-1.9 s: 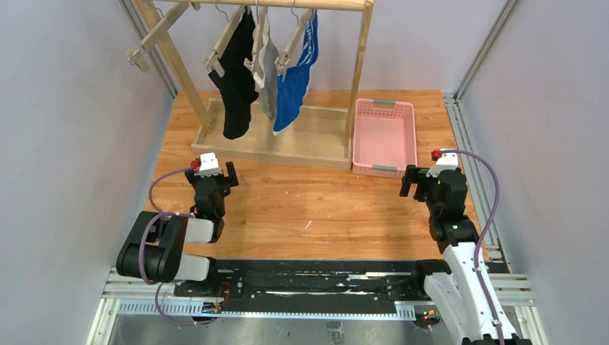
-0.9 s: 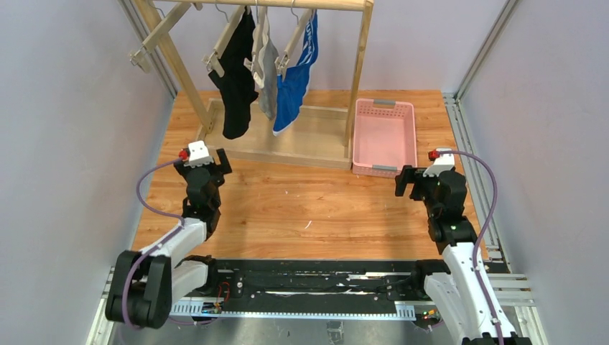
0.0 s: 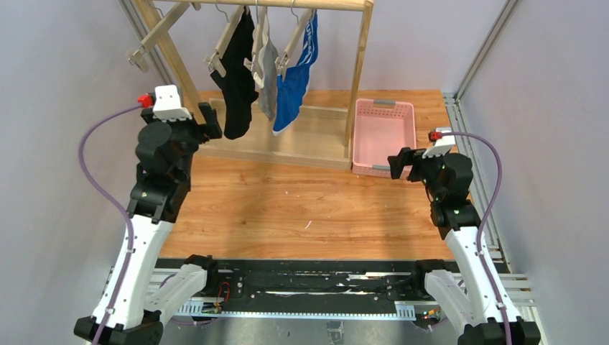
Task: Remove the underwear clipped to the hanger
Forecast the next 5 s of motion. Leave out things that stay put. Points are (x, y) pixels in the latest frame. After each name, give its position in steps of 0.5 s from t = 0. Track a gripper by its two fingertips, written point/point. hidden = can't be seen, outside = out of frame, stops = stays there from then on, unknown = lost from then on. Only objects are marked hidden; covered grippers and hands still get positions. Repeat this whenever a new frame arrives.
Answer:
black underwear: (237, 77) (238, 78) (238, 78) (238, 78) (238, 78) (238, 78) (238, 77) (236, 76) (237, 73) (234, 68) (230, 98)
wooden clip hanger: (225, 40) (226, 40) (226, 40) (226, 40) (226, 40) (226, 40) (226, 40) (225, 38) (224, 37) (218, 34) (215, 64)
robot's left gripper: (179, 113)/(214, 109) (162, 72)/(202, 70) (177, 32)/(216, 31) (203, 42)/(238, 43) (202, 31)/(237, 32) (207, 27)/(234, 28) (218, 30)/(231, 30) (222, 33)/(229, 33) (225, 36)/(226, 36) (220, 32)/(221, 32) (216, 57)/(217, 57)
robot's right gripper: (389, 156)/(417, 153) (380, 144)/(405, 141) (387, 130)/(414, 130) (396, 131)/(424, 130) (393, 136)/(420, 136) (391, 140)/(417, 140) (390, 142)/(414, 142) (390, 143)/(415, 142) (389, 143)/(414, 143) (392, 148)/(413, 148) (391, 148)/(413, 147)

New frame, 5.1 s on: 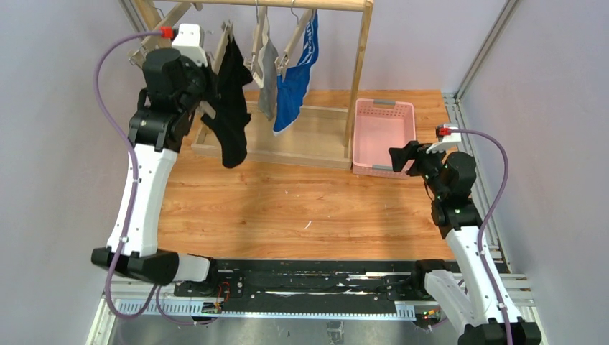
black underwear: (229, 107) (243, 162) (259, 211) (273, 208) (286, 205) (294, 204) (274, 211) (254, 218) (253, 214) (270, 207) (286, 205)
wooden clip hanger: (215, 72) (242, 129) (270, 182) (280, 179) (290, 175) (298, 172) (297, 171) (296, 169) (288, 155) (292, 141) (299, 131)
robot's left gripper: (214, 75)/(215, 75) (222, 151)/(223, 151) (263, 188)/(263, 188) (286, 181)/(286, 181) (288, 180)/(288, 180) (287, 180)/(287, 181) (287, 179)/(287, 180) (287, 178)/(287, 179) (279, 166)/(280, 166) (284, 150)/(285, 150) (290, 144)/(290, 144)
robot's right gripper: (390, 148)/(412, 147) (380, 149)/(400, 146) (359, 153)/(371, 146) (337, 170)/(337, 151) (336, 172)/(336, 152) (336, 169)/(336, 154) (336, 170)/(335, 155) (336, 171)/(336, 152) (348, 151)/(364, 133) (334, 164)/(347, 149) (320, 146)/(327, 129)

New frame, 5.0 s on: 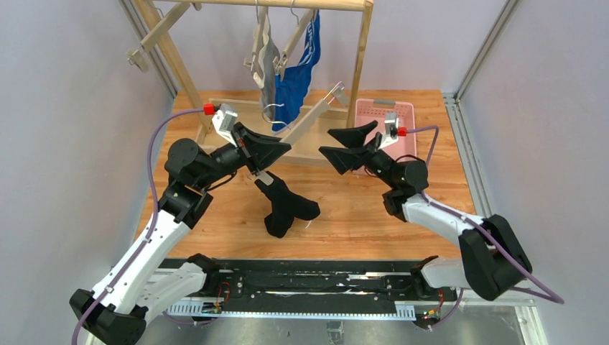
black underwear: (285, 205) (290, 212) (294, 210) (293, 208) (296, 210) (297, 208) (301, 208) (303, 210) (303, 213) (304, 216) (304, 220)
wooden clip hanger: (299, 131) (307, 138) (312, 135) (311, 136) (312, 140) (313, 141) (317, 142) (321, 145) (323, 148) stops
robot's left gripper: (290, 144)/(290, 144) (299, 151)/(299, 151) (305, 149)/(305, 149) (303, 148)/(306, 153) (287, 155)/(294, 164) (291, 169)/(297, 180) (284, 169)/(291, 181) (285, 167)/(293, 180) (270, 161)/(281, 176) (282, 170)/(290, 190) (294, 178)/(296, 183)
robot's right gripper: (320, 147)/(328, 130) (317, 136)/(322, 115) (312, 127)/(312, 125) (310, 129)/(310, 127) (309, 133)/(309, 131) (311, 133)/(311, 131) (315, 136)/(315, 134) (316, 138)/(316, 136) (319, 145)/(319, 142) stops

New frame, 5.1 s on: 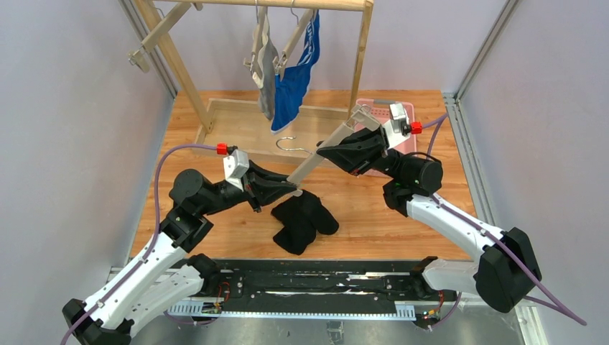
black underwear: (304, 221) (304, 225) (304, 225) (304, 225) (304, 225) (304, 225) (304, 225) (294, 224) (299, 208) (346, 160) (379, 133)
wooden clip hanger: (323, 150) (322, 149) (322, 150) (319, 145) (298, 145) (254, 153) (209, 161) (206, 137) (211, 87) (207, 54) (200, 40)
robot's left gripper: (296, 182)/(297, 183) (288, 171)/(294, 191) (295, 167)/(300, 184) (301, 175)/(301, 176) (286, 176)/(287, 176) (227, 209)/(227, 209) (198, 205)/(198, 205) (211, 160)/(212, 160) (209, 105)/(210, 105) (207, 83)/(208, 83) (198, 60)/(199, 60)
robot's right gripper: (318, 147)/(318, 144) (316, 147)/(316, 145) (315, 149)/(315, 146) (315, 148)/(315, 145) (309, 167)/(308, 144) (309, 198)/(321, 176) (311, 235)/(322, 214) (300, 227)/(302, 223) (308, 221)/(309, 220) (356, 150)/(357, 149) (399, 123)/(401, 123)

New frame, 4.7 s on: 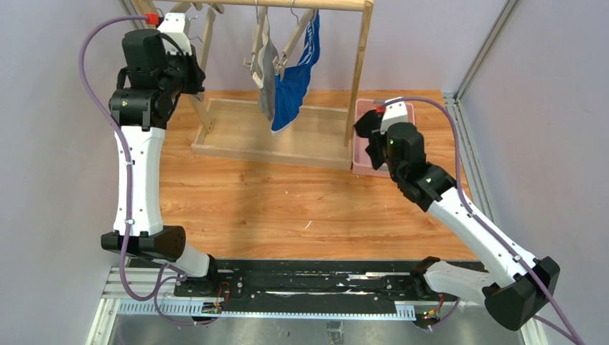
black underwear: (373, 134) (382, 132) (377, 140) (375, 145) stops
wooden clip hanger: (205, 49) (196, 34) (195, 27) (194, 26) (192, 29) (193, 28) (195, 28) (193, 30) stops
robot's left gripper: (202, 74)/(203, 74) (196, 54)/(197, 54) (194, 40)/(194, 40) (196, 45)/(205, 44) (175, 44)/(193, 44) (169, 56)/(188, 56) (230, 34)/(250, 40) (240, 35)/(262, 41) (247, 38)/(267, 42) (253, 40)/(263, 43) (257, 42)/(258, 42)
robot's right gripper: (387, 134)/(388, 133) (396, 129)/(397, 128) (387, 138)/(389, 137) (383, 141)/(386, 141) (374, 143)/(395, 139) (386, 127)/(412, 123) (379, 135)/(406, 128) (382, 142)/(409, 134) (380, 145)/(407, 137) stops

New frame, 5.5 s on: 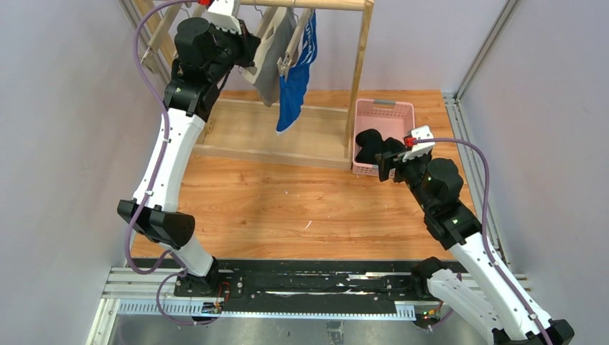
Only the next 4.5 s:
grey underwear: (269, 56) (261, 54) (253, 63) (248, 89) (250, 156) (261, 200) (276, 211) (278, 209) stops
wooden clip hanger: (261, 31) (249, 32) (241, 40) (237, 64) (243, 133) (258, 173) (276, 188) (279, 185) (278, 181) (278, 179)
robot's left gripper: (257, 38)/(258, 38) (248, 40)/(248, 40) (239, 41)/(240, 41) (229, 69)/(229, 70) (237, 143)/(237, 144) (246, 186)/(246, 186) (260, 196)/(261, 197) (264, 192)/(264, 193) (262, 188)/(262, 189) (263, 186)/(263, 187)
robot's right gripper: (377, 154)/(404, 145) (377, 155)/(403, 146) (373, 156)/(399, 146) (370, 158)/(395, 149) (363, 159)/(389, 149) (346, 163)/(364, 143) (339, 176)/(339, 148) (327, 166)/(323, 146) (323, 167)/(319, 150) (316, 177)/(317, 158)

